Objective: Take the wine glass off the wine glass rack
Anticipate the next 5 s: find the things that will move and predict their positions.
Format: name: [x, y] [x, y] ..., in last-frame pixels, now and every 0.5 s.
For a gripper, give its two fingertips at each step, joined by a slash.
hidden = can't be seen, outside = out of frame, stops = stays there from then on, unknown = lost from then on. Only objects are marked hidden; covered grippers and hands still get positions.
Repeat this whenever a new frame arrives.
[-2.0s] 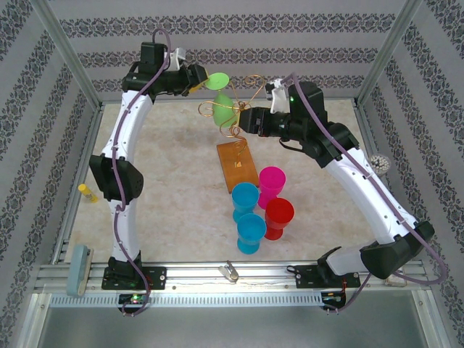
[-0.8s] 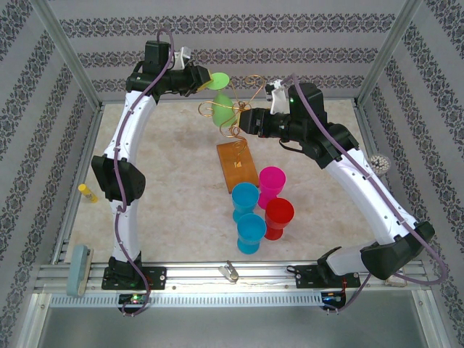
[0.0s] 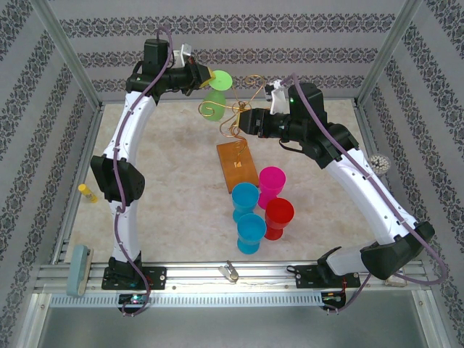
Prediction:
green plastic wine glass: [216, 96] [221, 97] [223, 96] [226, 97] [226, 97] [222, 102] [206, 106] [189, 111] [172, 133] [157, 160] [149, 165]
robot's left gripper: [213, 77]/[213, 77] [216, 76]/[216, 75] [216, 74]/[216, 73] [220, 75]/[220, 75] [219, 75]/[219, 75] [216, 80]/[216, 80] [204, 87]/[205, 86] [179, 86]/[179, 85] [168, 118]/[168, 117] [167, 147]/[168, 147] [168, 167]/[169, 168]
robot's right gripper: [238, 119]/[247, 120] [238, 119]/[247, 120] [238, 119]/[247, 121] [238, 121]/[247, 123] [238, 122]/[248, 123] [239, 122]/[248, 124] [240, 123]/[249, 125] [240, 123]/[249, 125] [239, 124]/[248, 126] [242, 127]/[250, 128] [246, 134]/[254, 135]

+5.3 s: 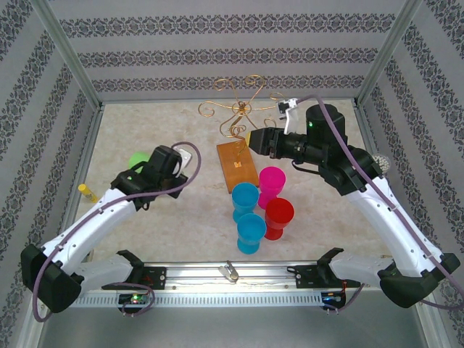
green plastic wine glass: [144, 168] [154, 167] [162, 167] [168, 169] [174, 171] [177, 171] [177, 170] [177, 169] [177, 169] [176, 163] [184, 153]
robot's left gripper: [177, 176]/[177, 176] [183, 191]/[183, 191] [180, 191]/[180, 191] [182, 192]/[182, 192] [184, 194]/[184, 194] [184, 193]/[184, 193] [185, 192]/[184, 193] [185, 192]/[185, 193] [185, 192]/[185, 193] [184, 190]/[184, 193] [184, 188]/[183, 193]
robot's right gripper: [247, 137]/[255, 137] [245, 141]/[253, 140] [230, 142]/[238, 139] [204, 150]/[213, 143] [173, 154]/[183, 143] [165, 159]/[176, 146] [165, 163]/[172, 153] [168, 160]/[169, 158] [167, 161]/[167, 161] [167, 158]/[167, 158] [172, 150]/[172, 150]

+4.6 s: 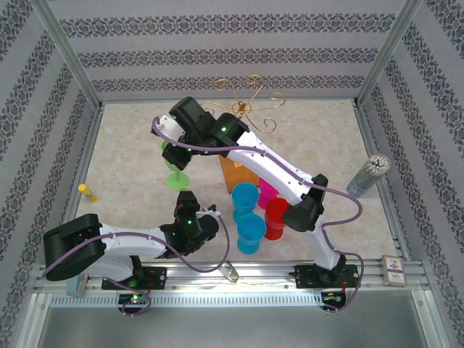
green plastic wine glass: [176, 161] [186, 151] [204, 150] [210, 154] [215, 160] [218, 168] [216, 184] [215, 195] [217, 203] [218, 211] [218, 212]
robot's left gripper: [184, 190]/[183, 193] [183, 187]/[182, 192] [181, 185]/[181, 191] [175, 180]/[177, 187] [163, 169]/[170, 175] [146, 162]/[158, 166] [133, 161]/[148, 161] [131, 163]/[145, 159] [138, 166]/[151, 162] stops
robot's right gripper: [167, 156]/[167, 156] [176, 148]/[176, 148] [193, 147]/[193, 147] [201, 151]/[201, 151] [207, 157]/[207, 157] [210, 163]/[210, 163] [203, 183]/[203, 183] [202, 200]/[203, 200] [204, 210]/[204, 210] [205, 209]/[206, 209] [202, 213]/[210, 207]

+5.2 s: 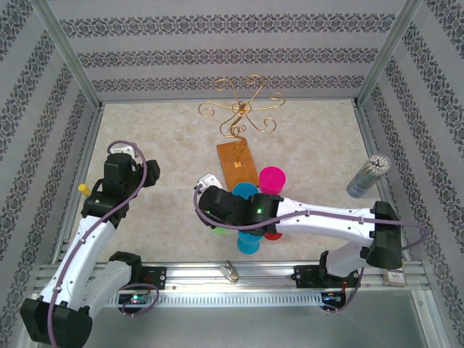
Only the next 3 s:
robot's left gripper: [141, 168]/[154, 164] [147, 164]/[159, 161] [150, 160]/[163, 157] [144, 158]/[166, 154] [137, 162]/[163, 160] stops
robot's right gripper: [201, 208]/[212, 201] [223, 186]/[234, 181] [286, 167]/[300, 167] [302, 163]/[325, 167] [302, 164]/[327, 165] [304, 156]/[329, 158] [301, 157]/[326, 159]

